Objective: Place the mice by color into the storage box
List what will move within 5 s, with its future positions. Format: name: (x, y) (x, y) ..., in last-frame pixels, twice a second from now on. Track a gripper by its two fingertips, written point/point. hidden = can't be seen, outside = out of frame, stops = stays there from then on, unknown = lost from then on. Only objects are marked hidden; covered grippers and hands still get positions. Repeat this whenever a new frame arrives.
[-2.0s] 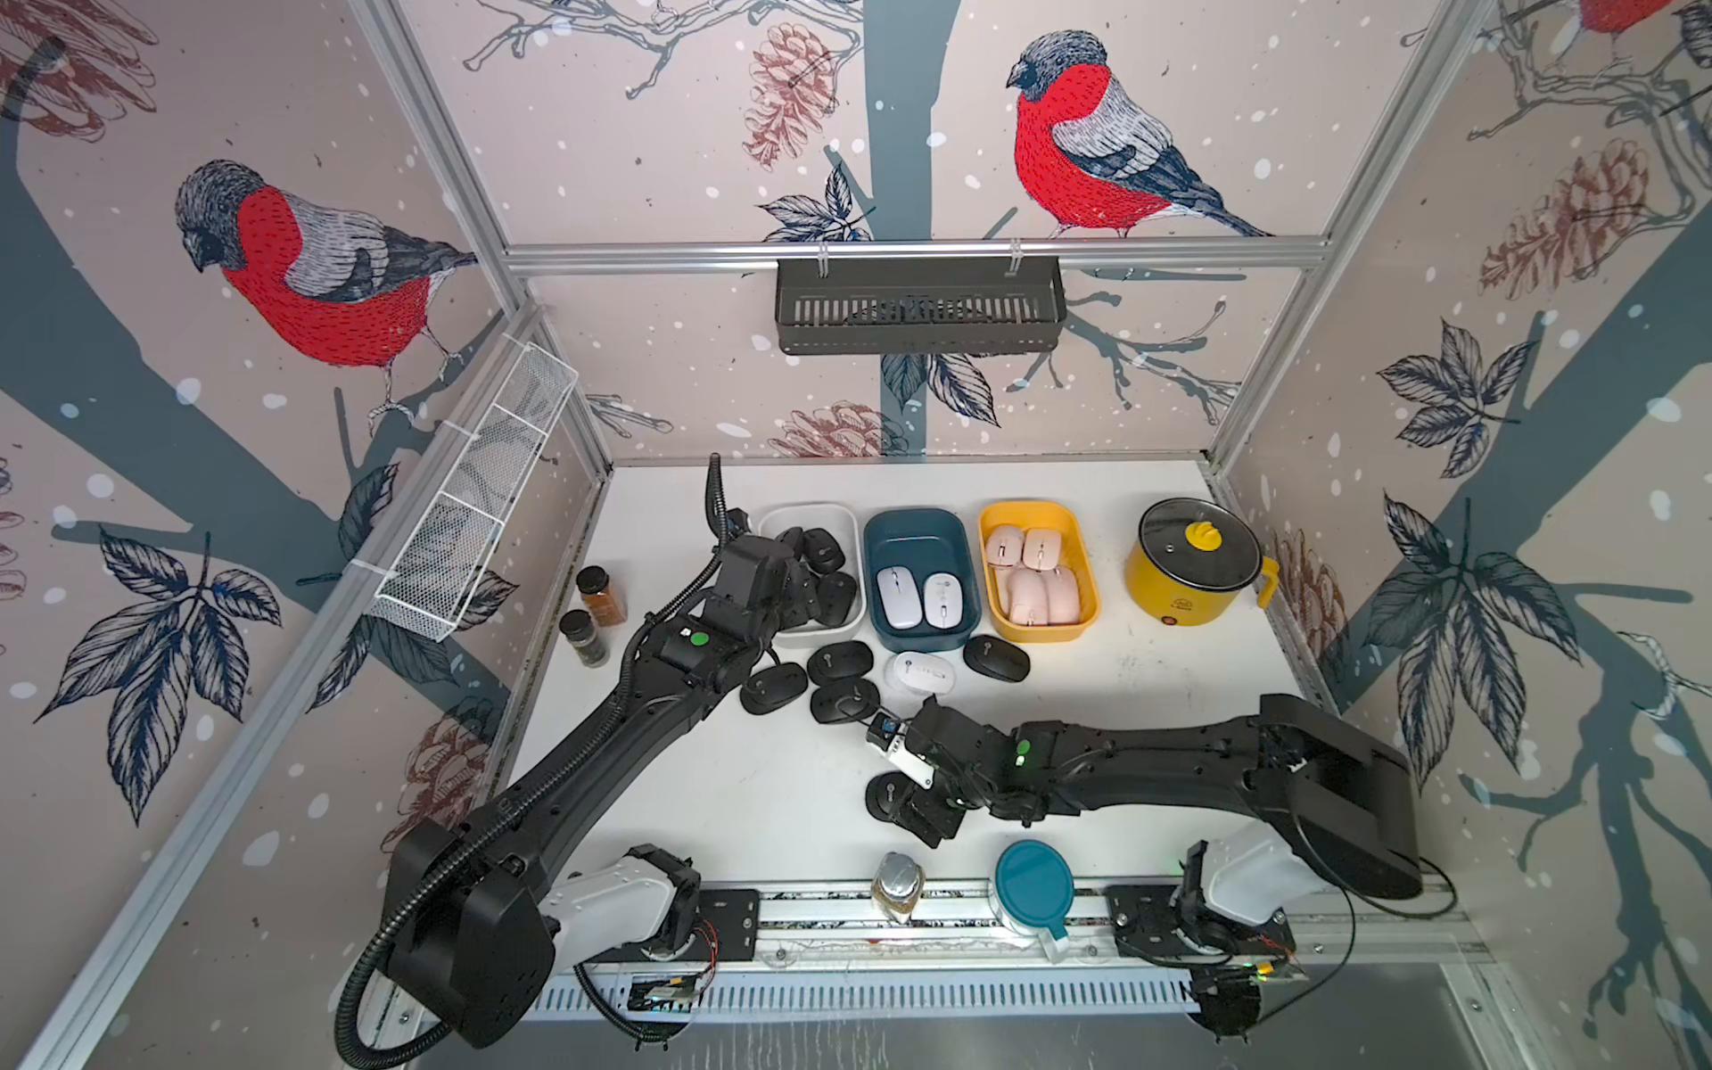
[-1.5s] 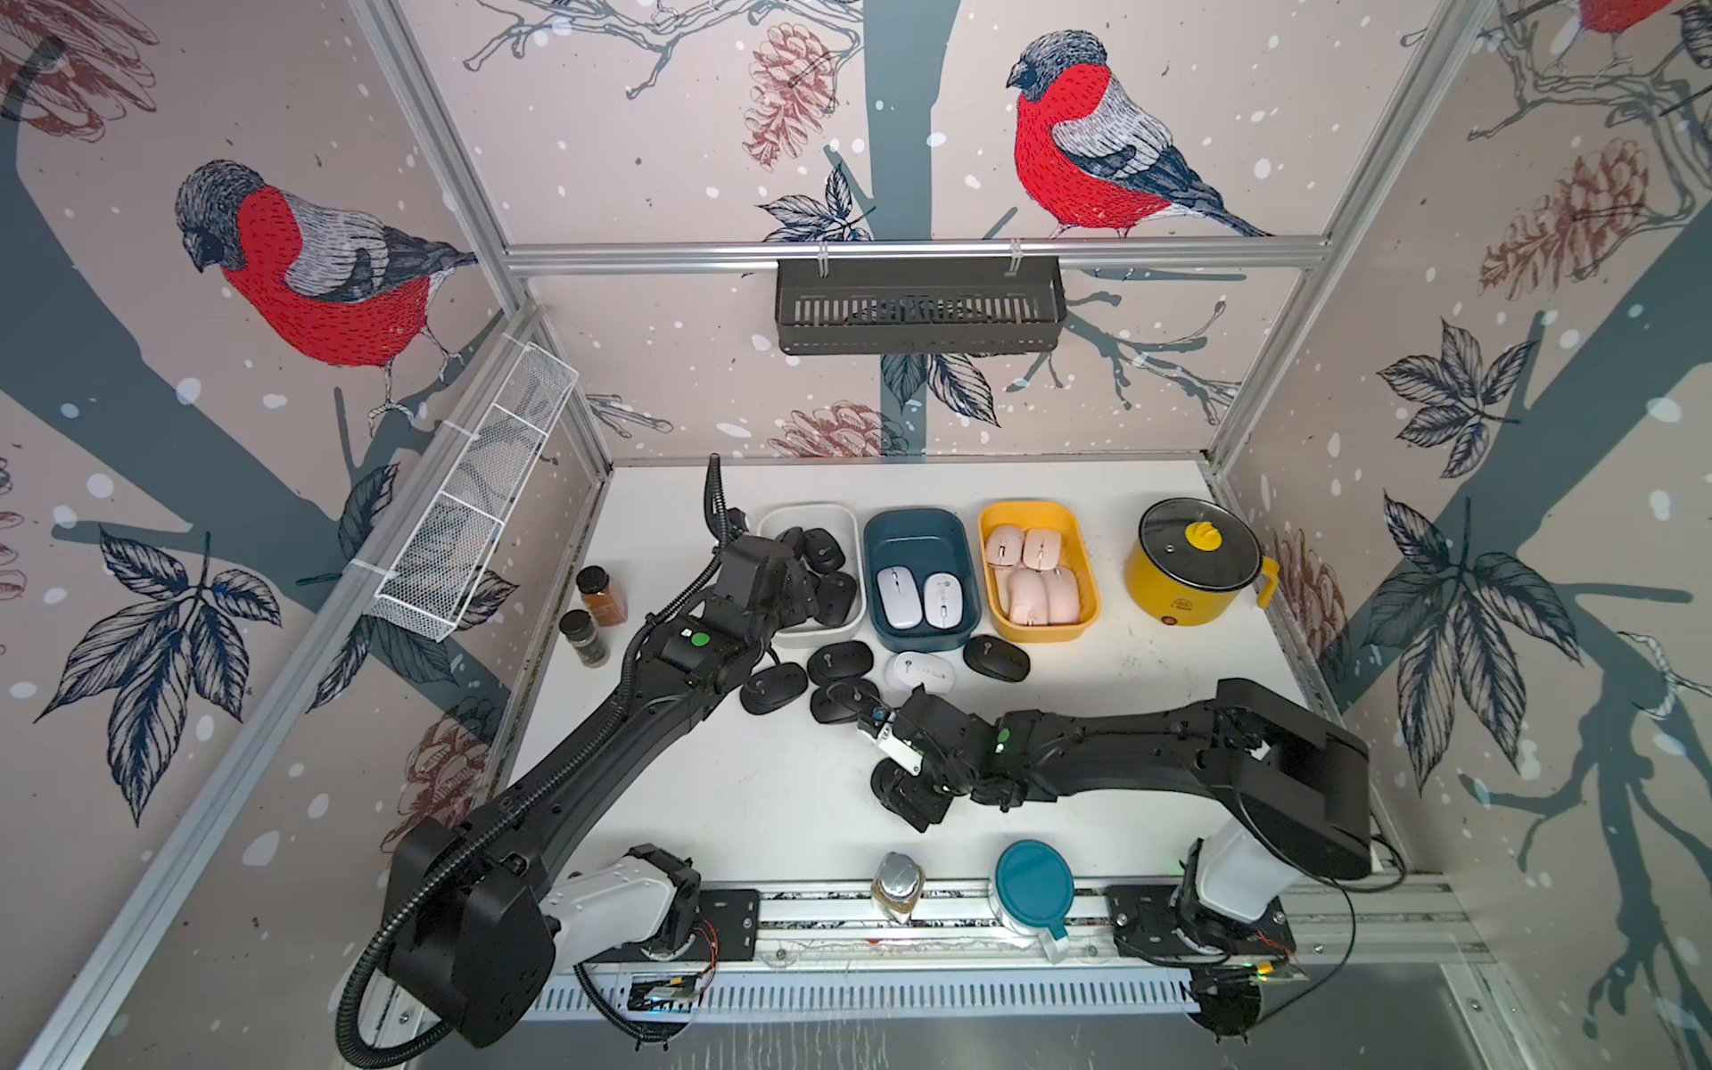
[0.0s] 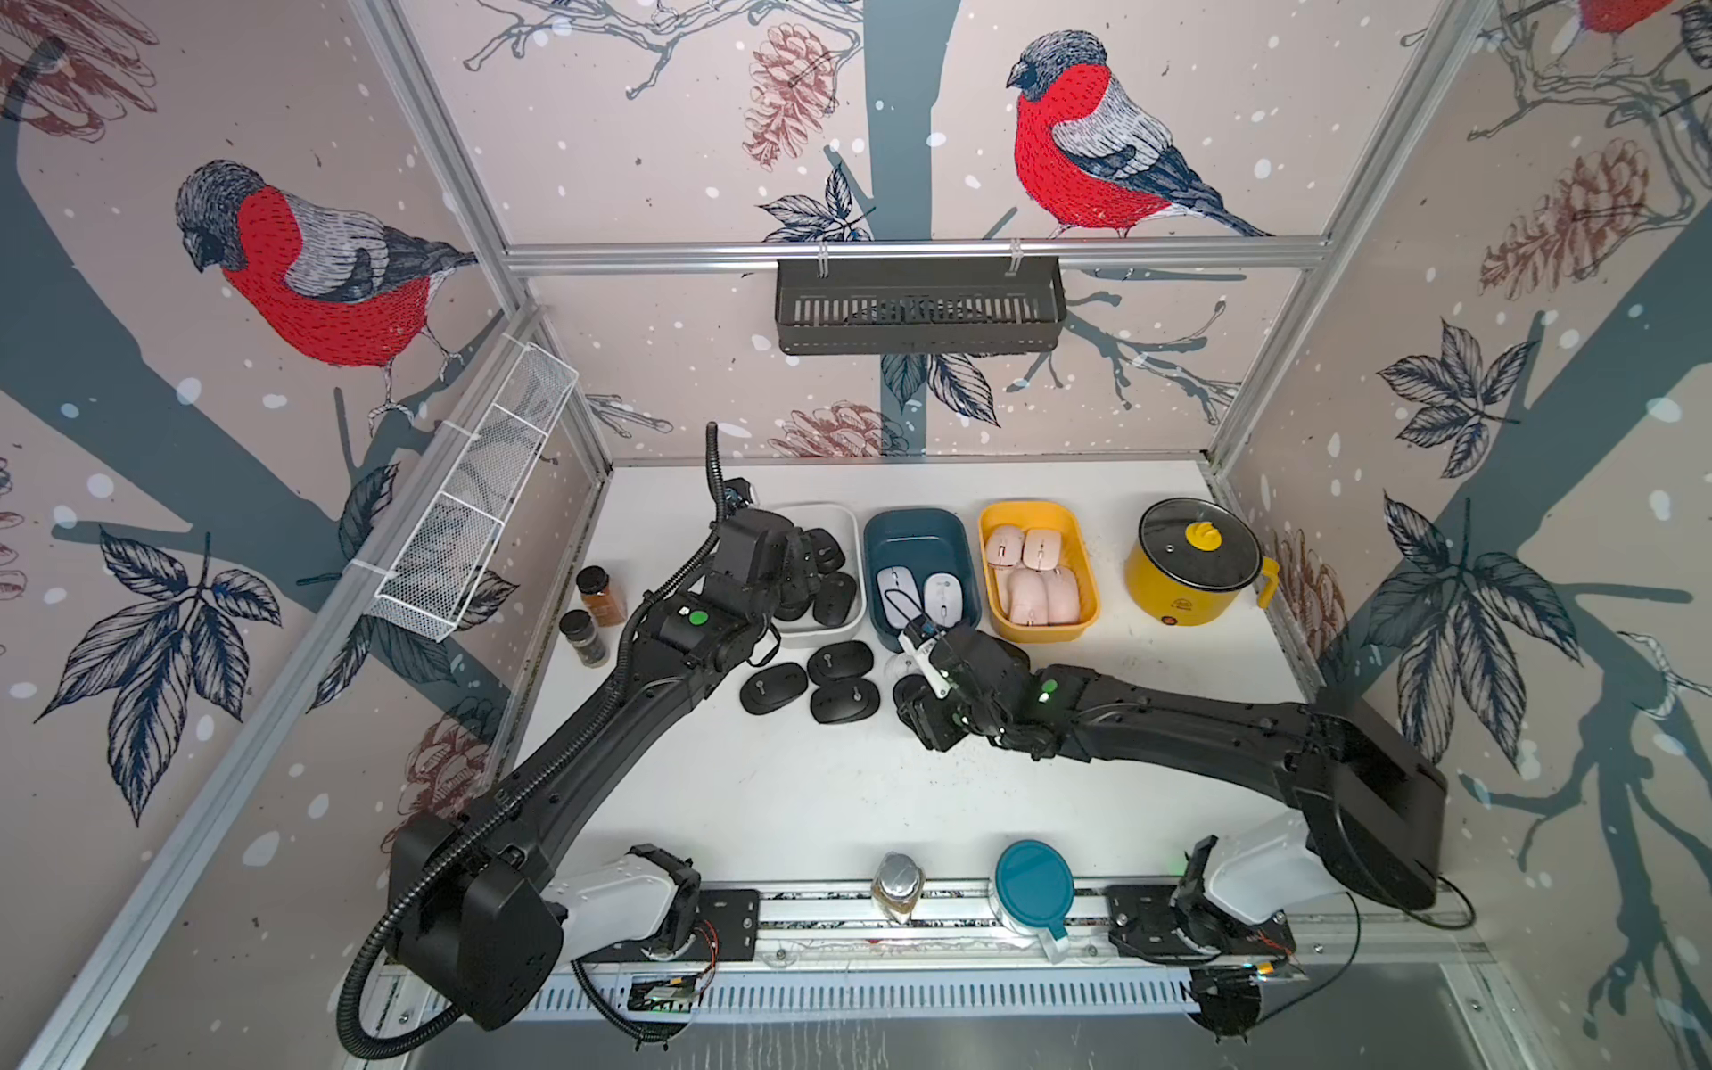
black mouse: (920, 701) (903, 627) (853, 578) (842, 582) (829, 586) (821, 591) stops
robot's left gripper: (742, 557)/(801, 545) (717, 544)/(778, 537) (690, 546)/(751, 539) (678, 547)/(740, 536) (679, 547)/(740, 535) (679, 548)/(740, 534) (679, 548)/(740, 535) (711, 560)/(766, 549) (725, 644)/(778, 633) (737, 666)/(785, 658) (742, 672)/(790, 664)
robot's right gripper: (902, 713)/(932, 692) (879, 633)/(913, 621) (834, 582)/(869, 574) (825, 569)/(859, 563) (806, 588)/(839, 579) (803, 596)/(839, 586) (798, 577)/(839, 565) (841, 589)/(883, 574) (890, 620)/(929, 607) stops

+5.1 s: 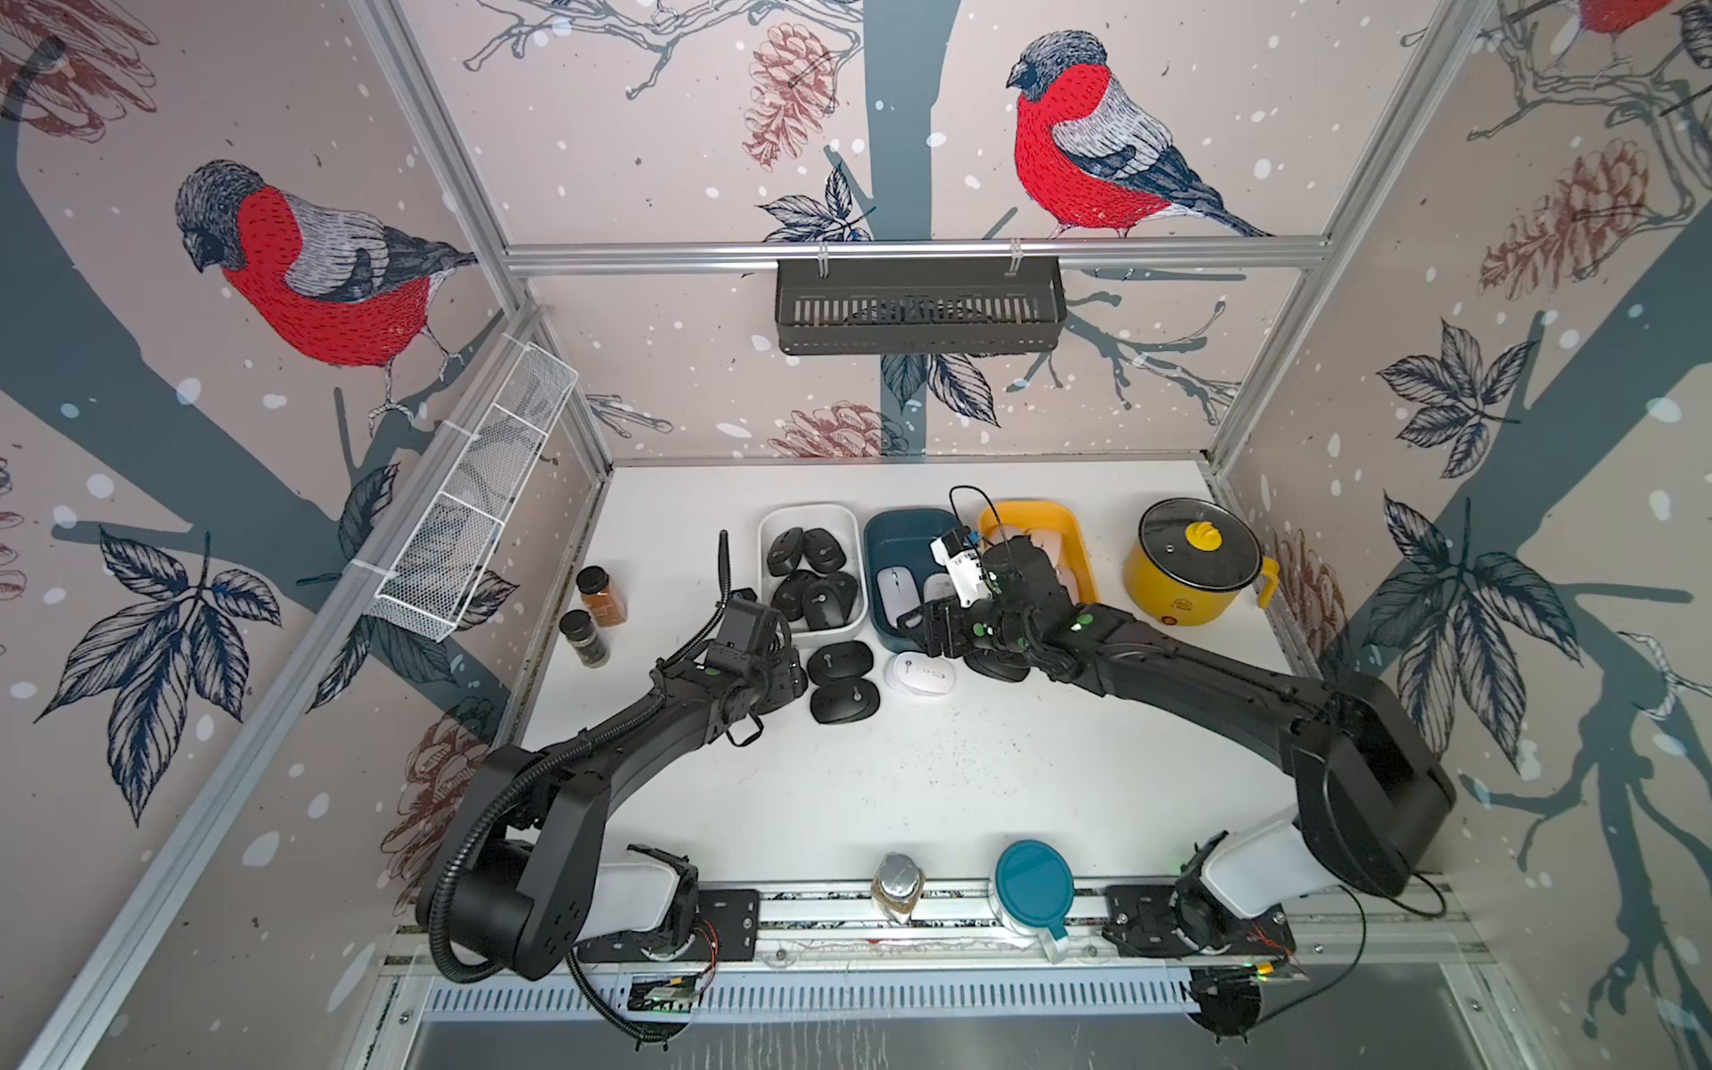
robot's left gripper: (745, 674)/(794, 667) (755, 674)/(803, 668) (755, 704)/(804, 697) (753, 713)/(803, 706) (754, 711)/(805, 710) (758, 698)/(807, 700) (754, 699)/(795, 700) (744, 666)/(786, 663) (763, 598)/(805, 595) (795, 549)/(834, 548) (798, 549)/(834, 547)
robot's right gripper: (898, 623)/(932, 612) (898, 624)/(931, 614) (898, 626)/(932, 617) (899, 628)/(932, 620) (897, 631)/(931, 625) (896, 634)/(930, 628) (897, 635)/(930, 630) (901, 625)/(935, 620) (915, 619)/(951, 614) (937, 613)/(974, 611) (945, 616)/(983, 616)

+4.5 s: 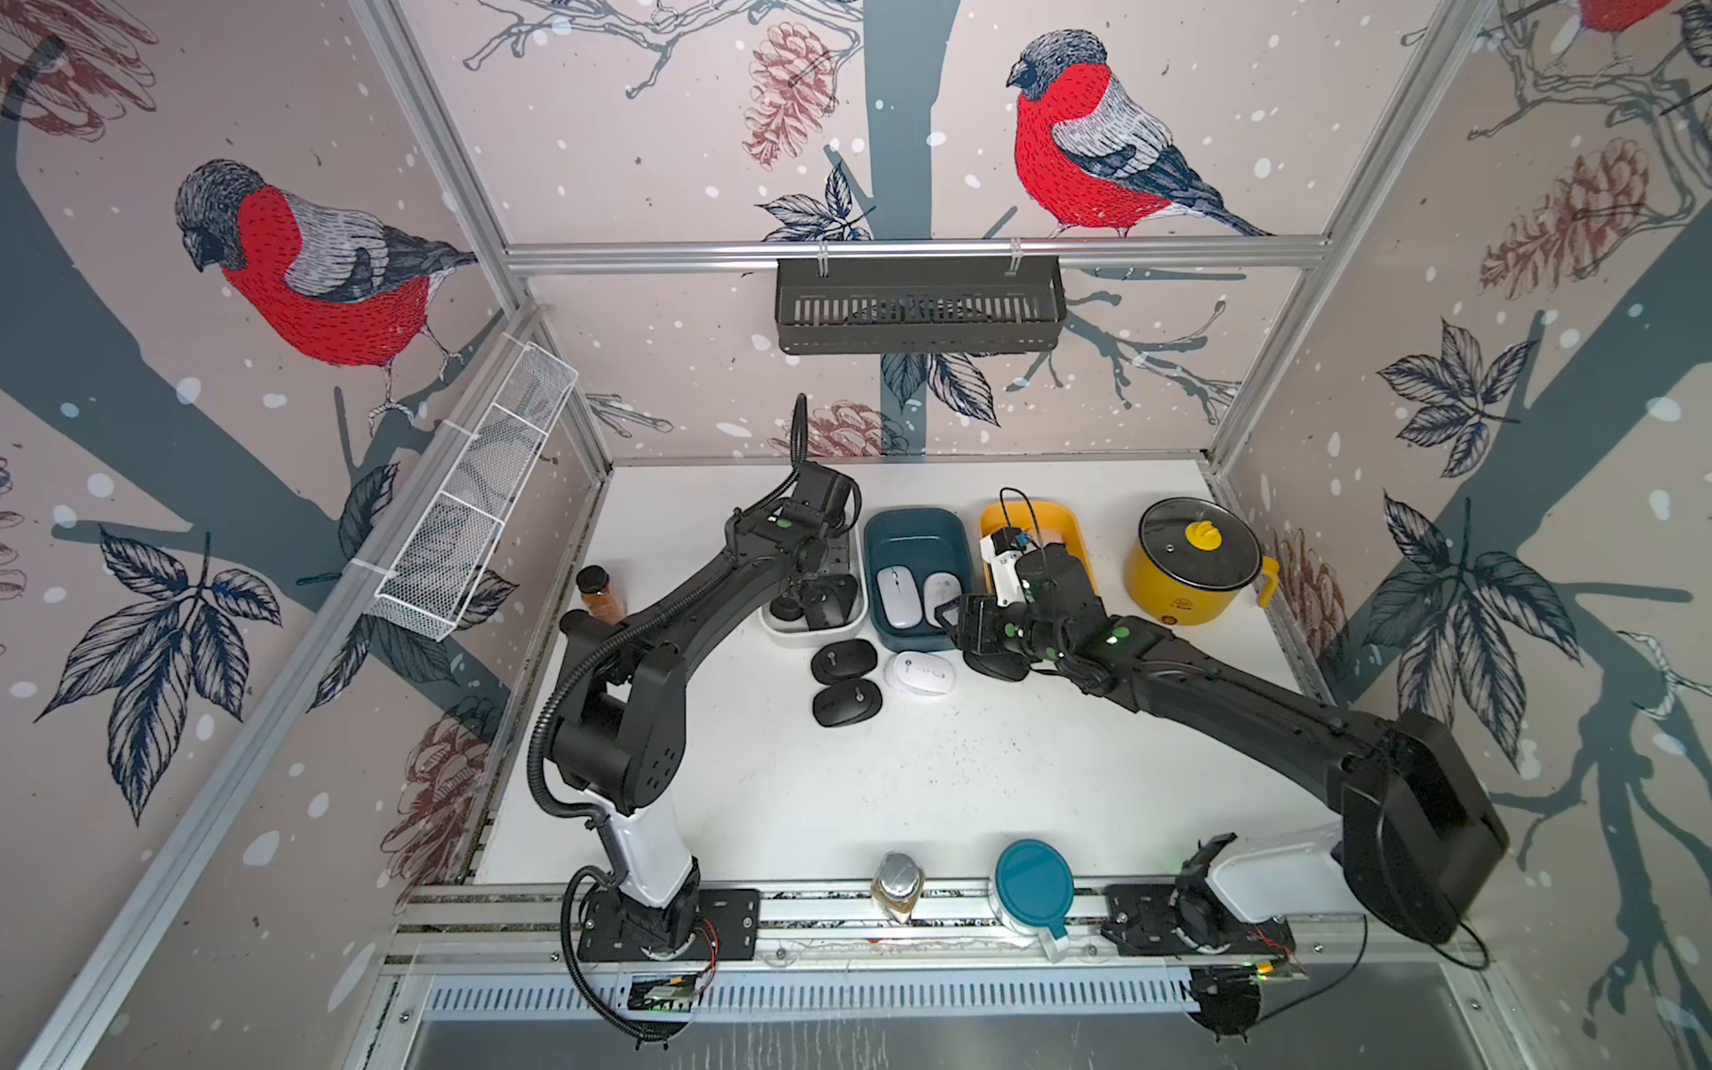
robot's left gripper: (795, 549)/(834, 548) (798, 549)/(834, 547) (802, 552)/(838, 550) (805, 553)/(842, 551) (802, 549)/(846, 546) (791, 533)/(840, 526) (769, 572)/(821, 561) (764, 575)/(816, 562) stops
robot's right gripper: (937, 613)/(974, 611) (945, 616)/(983, 616) (947, 616)/(985, 617) (950, 618)/(988, 619) (951, 617)/(990, 619) (932, 653)/(971, 637) (908, 696)/(944, 669) (910, 692)/(945, 665) (900, 695)/(933, 666) (894, 699)/(928, 668) (885, 704)/(917, 670)

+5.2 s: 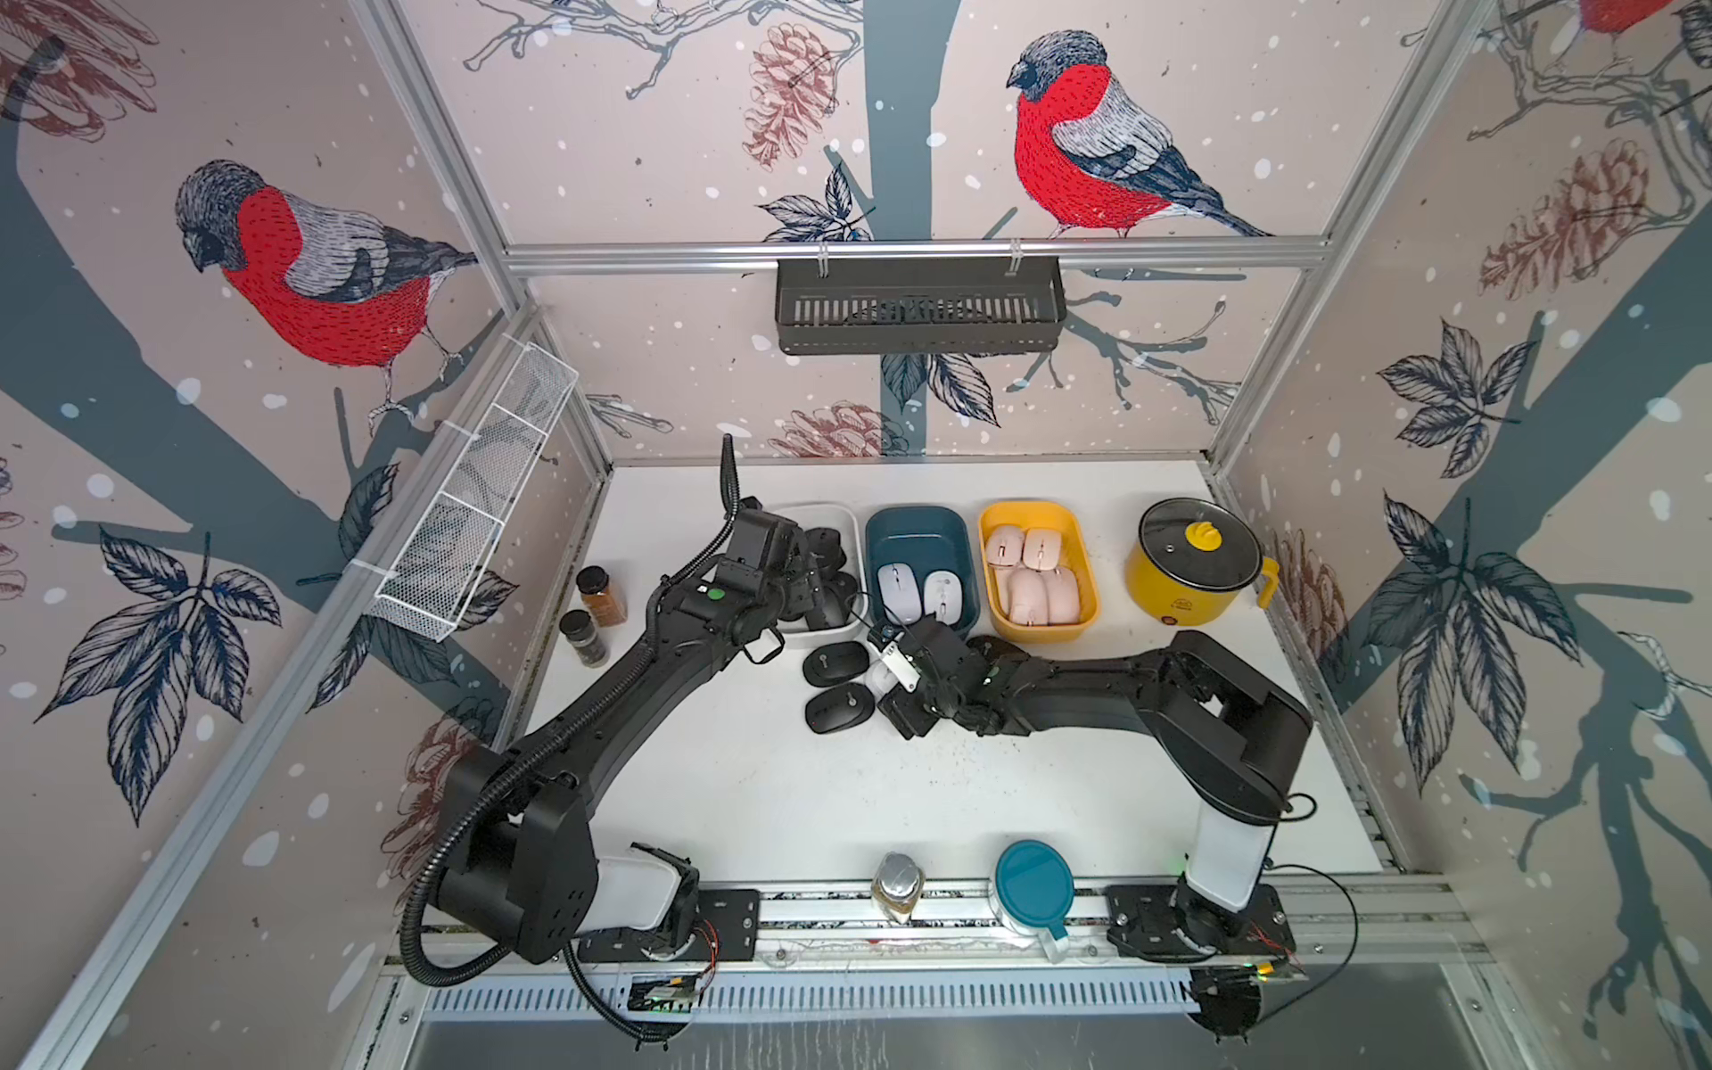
white mouse: (896, 677) (899, 674) (903, 663) (916, 634) (942, 594) (943, 573) (942, 568) (934, 562) (925, 555) stops
robot's right gripper: (880, 709)/(912, 675) (888, 704)/(913, 679) (888, 689)/(918, 666) (894, 648)/(929, 632) (931, 599)/(967, 592) (929, 577)/(963, 573) (930, 577)/(964, 574) (921, 573)/(954, 570) (908, 561)/(941, 558) (901, 562)/(942, 557) (912, 556)/(955, 549)

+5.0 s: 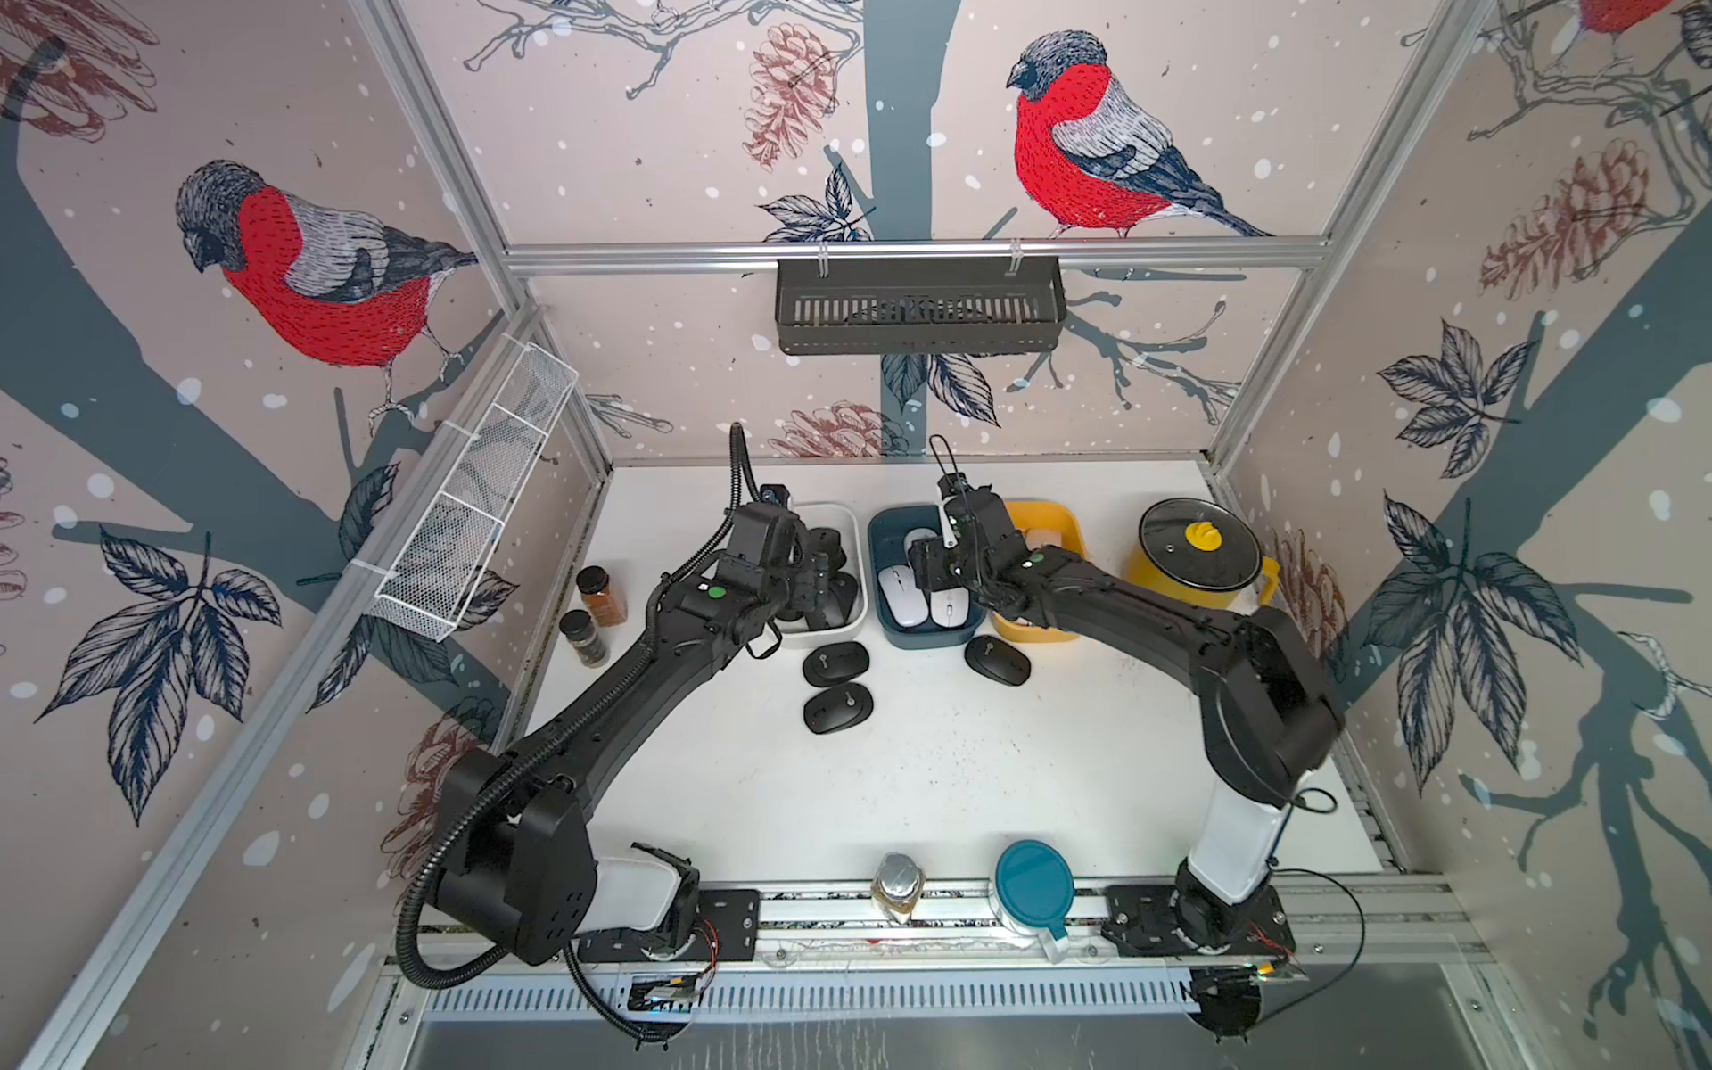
robot's left gripper: (766, 565)/(820, 568) (790, 654)/(843, 659) (795, 691)/(844, 698) (812, 688)/(859, 698) (824, 694)/(871, 705) (836, 709)/(883, 723) (829, 698)/(878, 712) (838, 702)/(884, 719) (842, 701)/(876, 713) (831, 682)/(870, 691) (820, 637)/(863, 642)
robot's right gripper: (910, 554)/(953, 547) (923, 584)/(963, 573) (894, 642)/(930, 623) (900, 633)/(939, 616) (914, 632)/(952, 619) (915, 633)/(953, 621) (914, 633)/(953, 621) (914, 634)/(952, 622) (915, 634)/(953, 623) (915, 625)/(954, 615) (923, 619)/(964, 612)

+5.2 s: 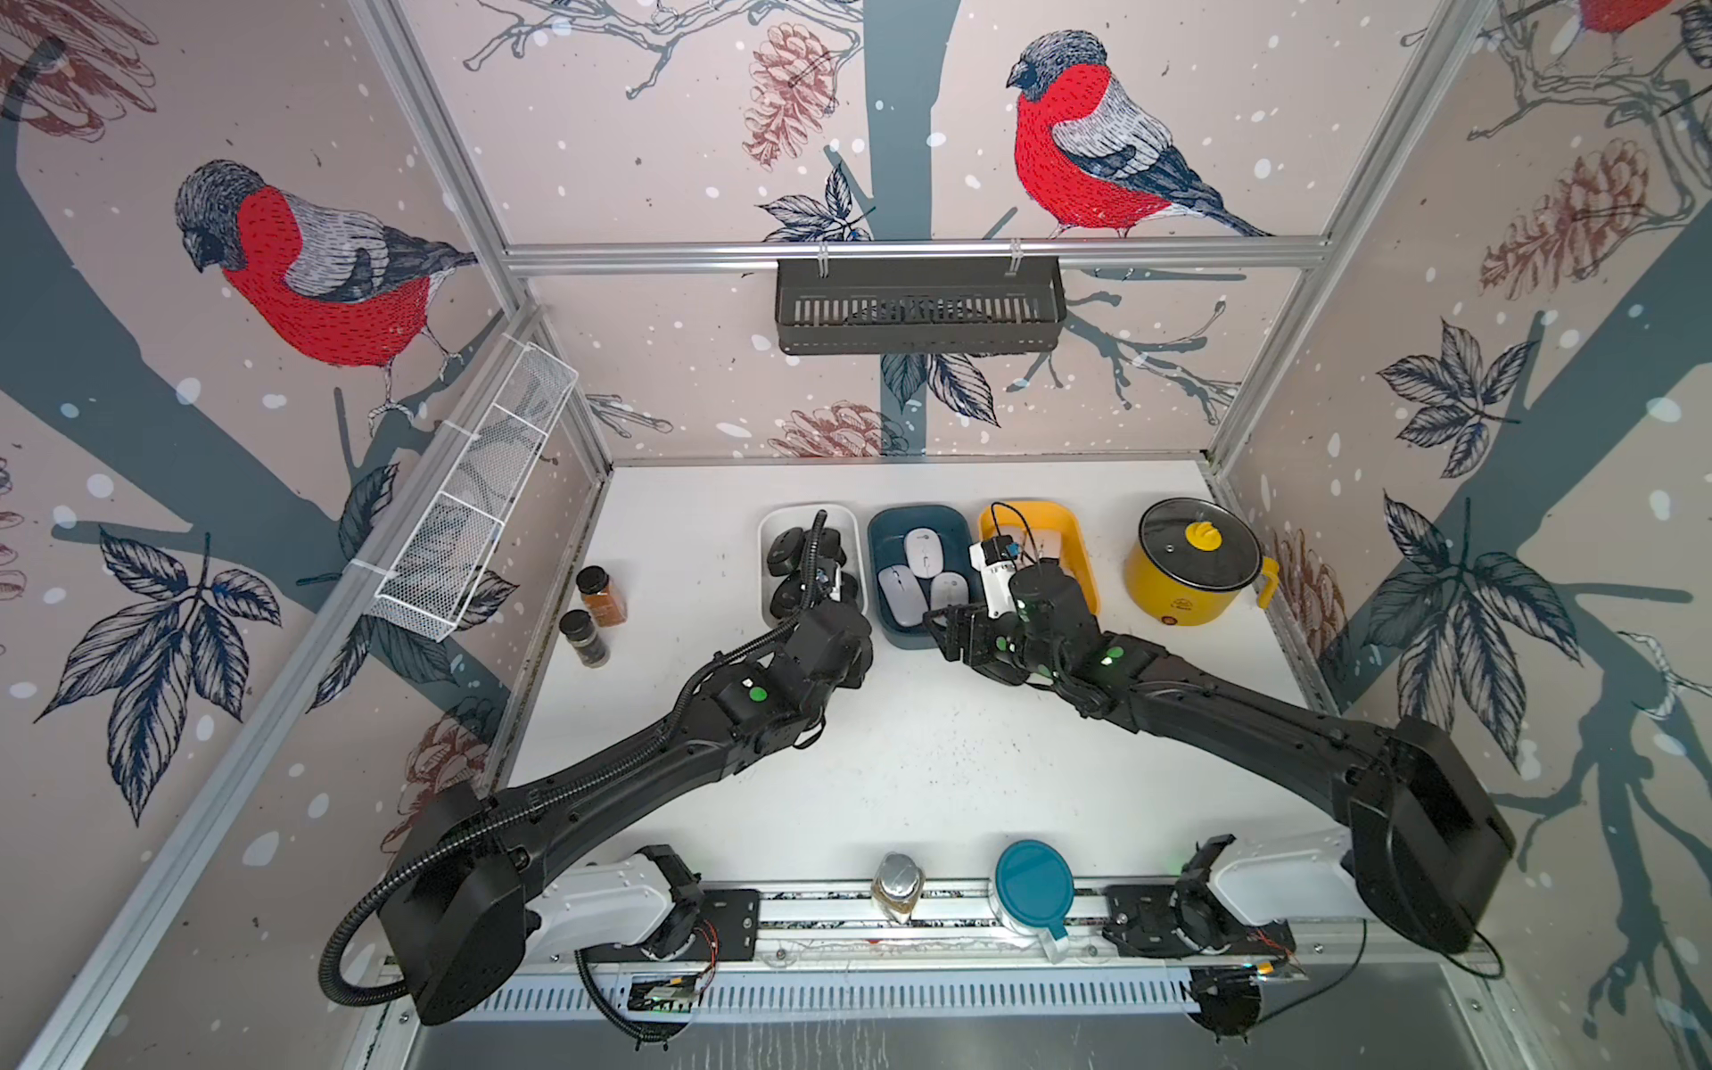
robot's left gripper: (813, 622)/(856, 626) (789, 610)/(831, 611) (787, 590)/(826, 590) (779, 581)/(816, 580) (779, 583)/(815, 581) (776, 582)/(818, 578) (779, 561)/(826, 556) (785, 597)/(835, 594) (778, 621)/(829, 616) stops
robot's right gripper: (925, 618)/(966, 611) (930, 617)/(971, 612) (934, 623)/(975, 619) (938, 617)/(978, 614) (939, 618)/(979, 615) (938, 621)/(978, 619) (940, 616)/(980, 612) (980, 661)/(1022, 655) (990, 668)/(1034, 660) (983, 664)/(1025, 653) (963, 673)/(1004, 657)

